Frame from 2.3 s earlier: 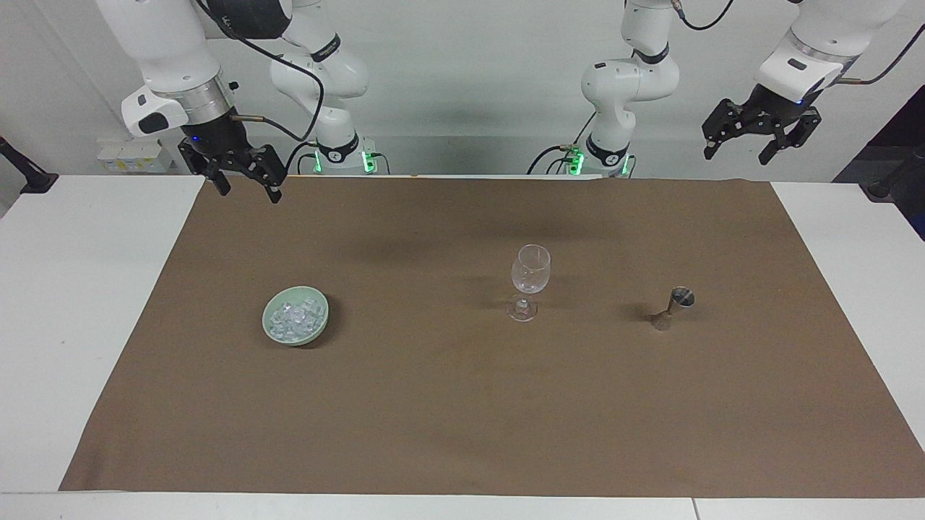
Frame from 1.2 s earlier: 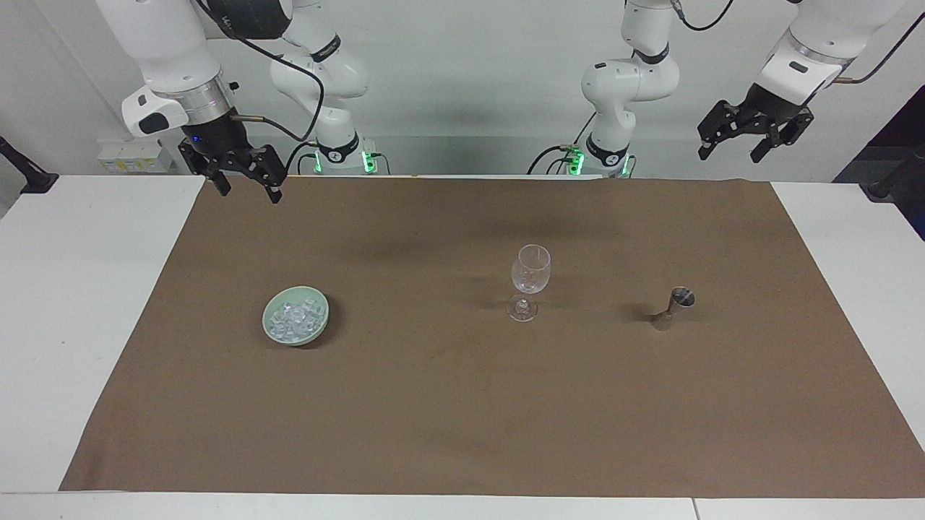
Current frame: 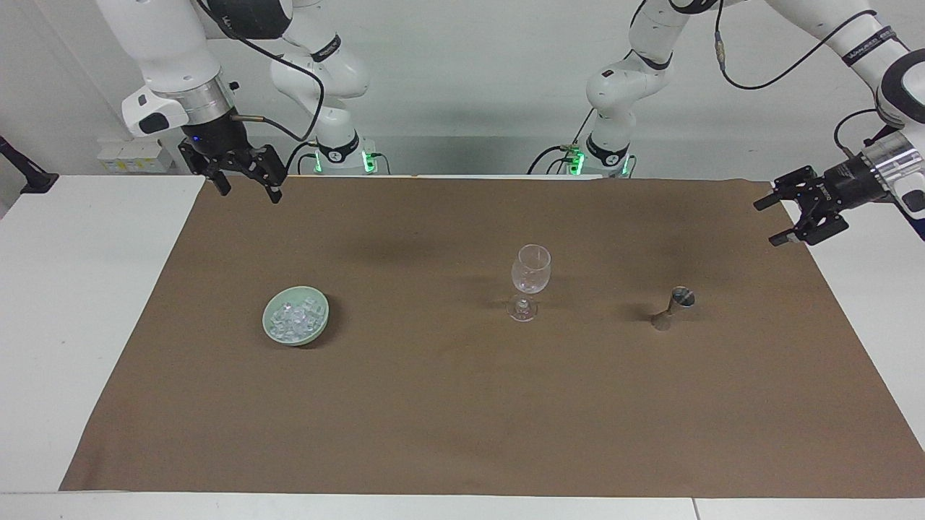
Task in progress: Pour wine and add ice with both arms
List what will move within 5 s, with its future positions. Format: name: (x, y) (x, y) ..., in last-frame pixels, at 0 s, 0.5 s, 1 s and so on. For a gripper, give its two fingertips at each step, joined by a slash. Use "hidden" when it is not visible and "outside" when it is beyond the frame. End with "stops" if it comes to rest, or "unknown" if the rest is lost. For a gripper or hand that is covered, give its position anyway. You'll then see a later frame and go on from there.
robot's left gripper: (773, 241)/(758, 208) (770, 288)/(747, 252) (742, 313)/(719, 278) (702, 320)/(683, 286) (687, 327)/(668, 293) (682, 329)/(663, 296) (682, 330)/(663, 296) (676, 327)/(661, 302) (670, 322)/(662, 308) stops

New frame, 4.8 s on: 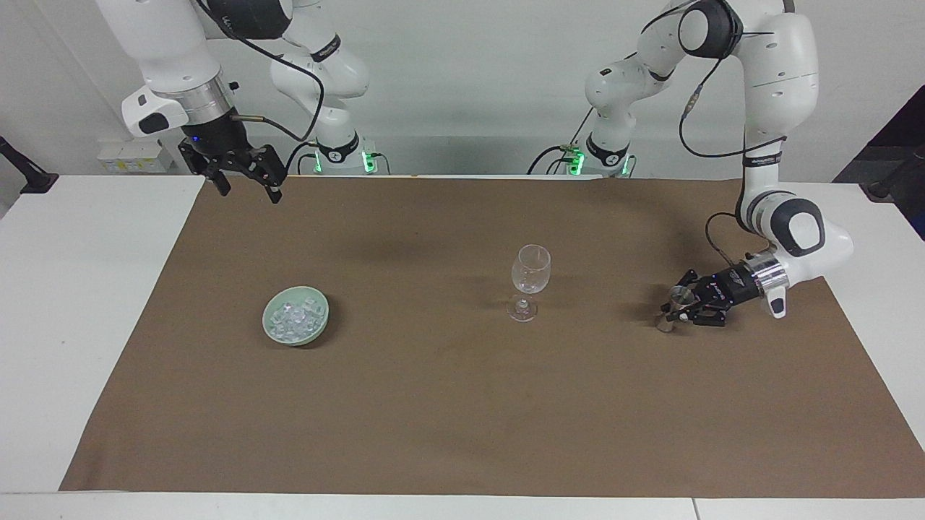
metal jigger: (673, 309) (685, 306) (688, 298) (664, 264) (652, 256) (630, 252) (604, 250) (580, 251) (572, 253) stops
robot's left gripper: (669, 320)/(665, 311) (680, 319)/(675, 310) (683, 303)/(677, 294) (662, 276)/(656, 266) (638, 268)/(634, 258) (613, 262)/(610, 253) (584, 265)/(581, 256) (569, 267)/(567, 258) stops

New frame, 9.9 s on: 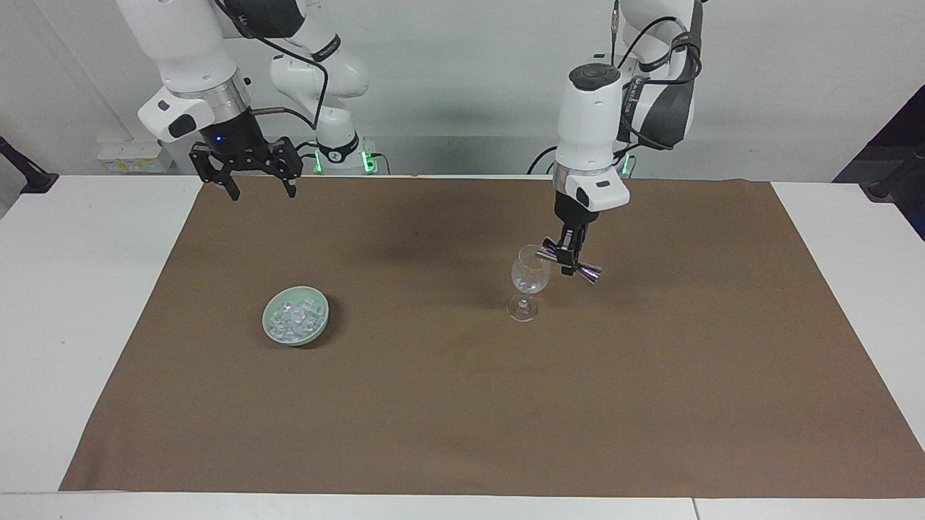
metal jigger: (569, 261) (568, 261) (566, 260) (566, 259) (564, 256) (567, 256) (566, 253) (580, 255) (611, 262) (639, 272) (657, 281)
robot's left gripper: (569, 274)/(572, 268) (567, 274)/(570, 267) (564, 272)/(568, 266) (567, 271)/(571, 265) (566, 269)/(571, 263) (566, 269)/(570, 263) (563, 265)/(565, 259) (575, 268)/(575, 260) (612, 276)/(609, 267) (636, 288)/(630, 279) (657, 297)/(650, 288)
robot's right gripper: (239, 196)/(291, 194) (238, 197)/(290, 194) (236, 197)/(288, 194) (234, 197)/(286, 195) (231, 197)/(283, 195) (223, 197)/(275, 196) (220, 201)/(272, 201) (218, 204)/(270, 204) (229, 226)/(278, 227) (254, 276)/(298, 278) (270, 295)/(310, 300)

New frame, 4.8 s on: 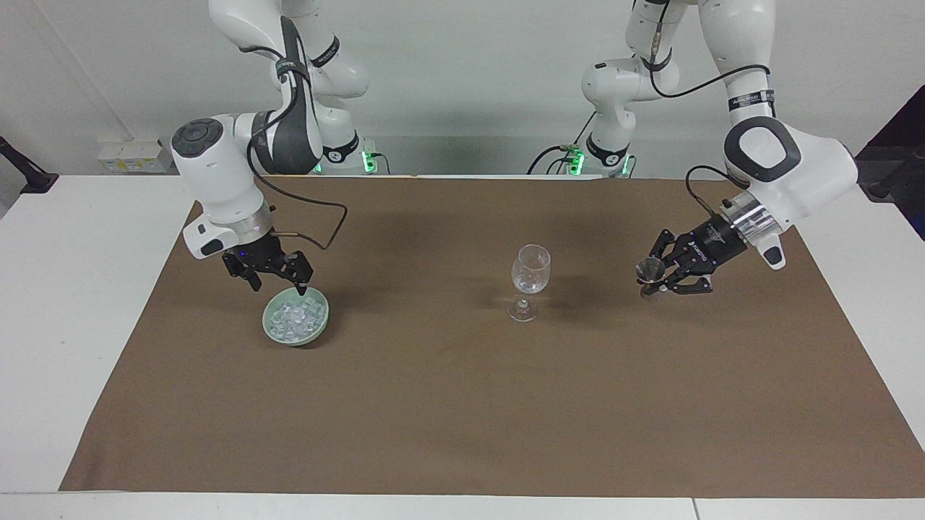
metal jigger: (649, 277) (669, 286) (675, 285) (683, 285) (677, 288) stops
clear ice cube: (296, 319) (296, 319) (296, 319) (296, 319) (296, 319) (296, 319) (296, 319) (296, 319) (296, 319) (292, 318) (274, 309)
robot's left gripper: (649, 294)/(643, 285) (667, 302)/(660, 293) (672, 301)/(665, 293) (679, 296)/(672, 289) (673, 301)/(666, 294) (669, 301)/(662, 295) (673, 305)/(660, 291) (693, 307)/(667, 280) (737, 299)/(718, 272) (778, 282)/(773, 263) (778, 265)/(797, 251)
robot's right gripper: (261, 289)/(303, 293) (277, 296)/(317, 300) (279, 304)/(318, 308) (282, 313)/(320, 317) (282, 313)/(321, 318) (282, 313)/(320, 318) (280, 313)/(318, 318) (285, 315)/(315, 319) (297, 319)/(306, 320) (292, 320)/(301, 321) (274, 310)/(283, 311)

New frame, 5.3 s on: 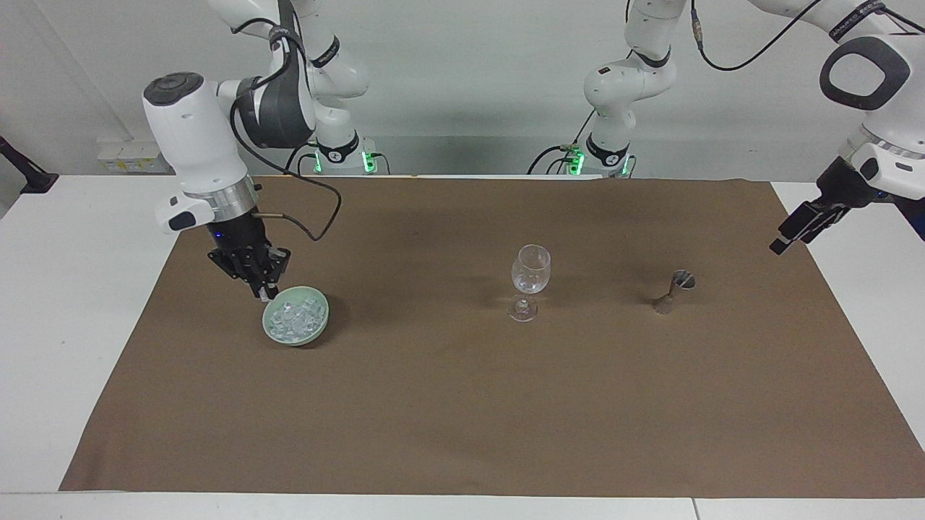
clear ice cube: (264, 296) (257, 263) (263, 224) (320, 217) (406, 204) (466, 199) (495, 213) (525, 232) (535, 243) (535, 252) (535, 256)
robot's left gripper: (778, 248)/(804, 238) (746, 211)/(786, 205) (709, 179)/(754, 175) (699, 181)/(745, 178) (694, 183)/(739, 180) (700, 173)/(747, 171) (701, 169)/(750, 171) (680, 170)/(729, 172) (683, 174)/(730, 175) stops
robot's right gripper: (262, 294)/(272, 295) (254, 247)/(265, 248) (257, 219)/(269, 221) (341, 211)/(352, 213) (418, 190)/(428, 191) (471, 199)/(482, 199) (518, 227)/(529, 227) (533, 239)/(543, 239) (522, 256)/(532, 257) (532, 254)/(542, 254) (526, 255)/(543, 256)

